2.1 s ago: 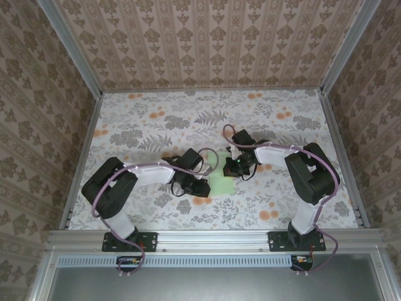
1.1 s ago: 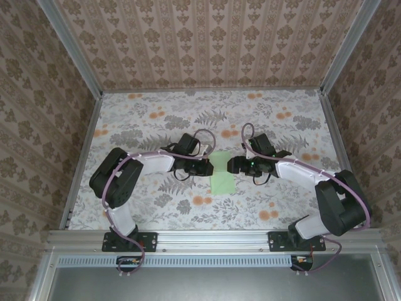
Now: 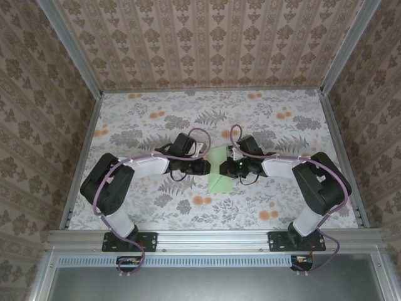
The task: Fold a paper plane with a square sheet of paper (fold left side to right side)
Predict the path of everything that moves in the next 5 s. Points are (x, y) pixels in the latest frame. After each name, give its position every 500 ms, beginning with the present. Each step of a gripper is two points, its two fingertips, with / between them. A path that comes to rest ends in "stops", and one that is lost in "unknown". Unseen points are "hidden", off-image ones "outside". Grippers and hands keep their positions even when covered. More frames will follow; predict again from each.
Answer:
light green paper sheet: (219, 169) (225, 138) (216, 118) (204, 108) (204, 121) (204, 134) (200, 150) (193, 171) (200, 172) (209, 169) (209, 169)
robot's left gripper: (205, 170)/(209, 170) (178, 145)/(192, 143) (182, 125)/(190, 127) (199, 123)/(203, 126) (200, 122)/(201, 123) (197, 128)/(197, 128) (194, 158)/(194, 158) (194, 167)/(194, 167) (204, 172)/(205, 172) (213, 172)/(222, 172) (198, 153)/(209, 151)
robot's right gripper: (219, 173)/(220, 173) (227, 146)/(227, 146) (222, 117)/(222, 117) (209, 119)/(209, 119) (209, 123)/(209, 123) (220, 125)/(224, 124) (258, 142)/(282, 145) (272, 144)/(297, 149) (271, 148)/(296, 153) (262, 152)/(286, 155) (237, 158)/(247, 160)

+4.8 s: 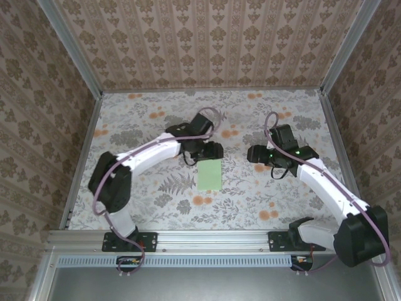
robot's left gripper: (208, 158)/(220, 157) (190, 165)/(199, 161) (192, 169)/(201, 165) (196, 174)/(205, 170) (198, 174)/(206, 171) (202, 172)/(202, 172) (202, 173)/(202, 173) (203, 173)/(203, 173) (203, 173)/(203, 173) (200, 175)/(202, 174) (199, 159)/(200, 158)
robot's right gripper: (250, 155)/(266, 158) (220, 156)/(226, 157) (214, 152)/(218, 152) (215, 154)/(219, 155) (215, 154)/(219, 155) (213, 153)/(220, 153) (214, 173)/(227, 168) (204, 200)/(217, 186) (201, 191)/(208, 183) (206, 186)/(206, 186) (205, 189)/(205, 189)

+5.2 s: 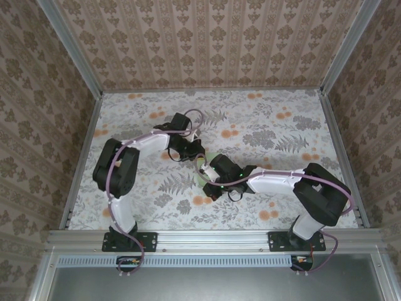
robot's left gripper: (204, 158)/(205, 158) (209, 165)/(209, 165) stops
robot's right gripper: (205, 191)/(205, 191) (207, 187)/(207, 187) (214, 181)/(214, 181) (218, 178)/(218, 178) stops

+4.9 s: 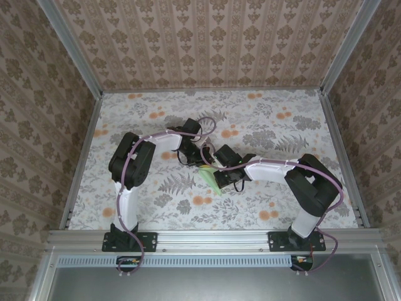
robot's left gripper: (210, 167)/(211, 166) (203, 153)/(206, 152) (205, 172)/(206, 172) (209, 176)/(209, 176) (206, 179)/(207, 179) stops
robot's right gripper: (219, 179)/(220, 179) (219, 179)/(220, 179) (219, 179)/(220, 179) (219, 179)/(220, 179) (219, 179)/(220, 179) (219, 179)/(221, 178) (219, 175)/(221, 175) (209, 186)/(209, 186) (210, 188)/(210, 188) (211, 188)/(211, 188) (213, 190)/(213, 190)

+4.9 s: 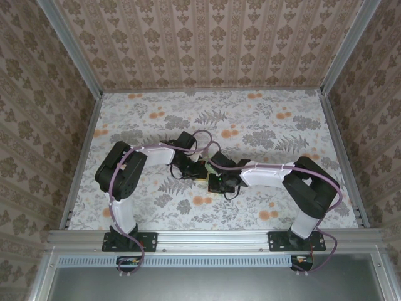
robot's left gripper: (206, 179)/(206, 179) (206, 179)/(206, 179) (206, 179)/(206, 179) (206, 179)/(206, 179) (206, 179)/(206, 179) (205, 179)/(206, 178) (207, 179)/(208, 179) (211, 187)/(212, 187) (210, 185)/(211, 185) (205, 182)/(205, 182) (196, 175)/(196, 175)
robot's right gripper: (213, 189)/(213, 189) (215, 191)/(216, 191) (220, 194)/(220, 194) (227, 198)/(227, 198) (218, 189)/(218, 189) (219, 192)/(219, 192) stops

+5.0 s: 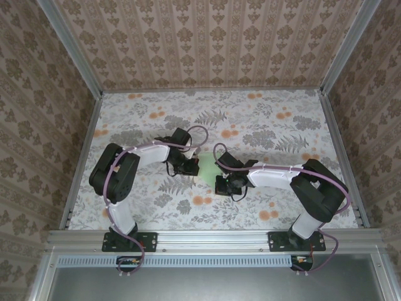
robot's left gripper: (196, 175)/(196, 175) (186, 169)/(192, 168) (190, 175)/(198, 171) (192, 177)/(201, 173) (200, 174)/(206, 172) (204, 168)/(207, 167) (205, 166)/(208, 164) (204, 167)/(208, 165) (195, 159)/(200, 156) (203, 172)/(209, 169) (205, 174)/(211, 170)
robot's right gripper: (219, 193)/(219, 193) (218, 183)/(225, 183) (218, 178)/(226, 176) (218, 175)/(219, 175) (220, 175)/(221, 175) (219, 175)/(227, 173) (213, 186)/(221, 181) (216, 183)/(219, 182) (216, 184)/(216, 184) stops

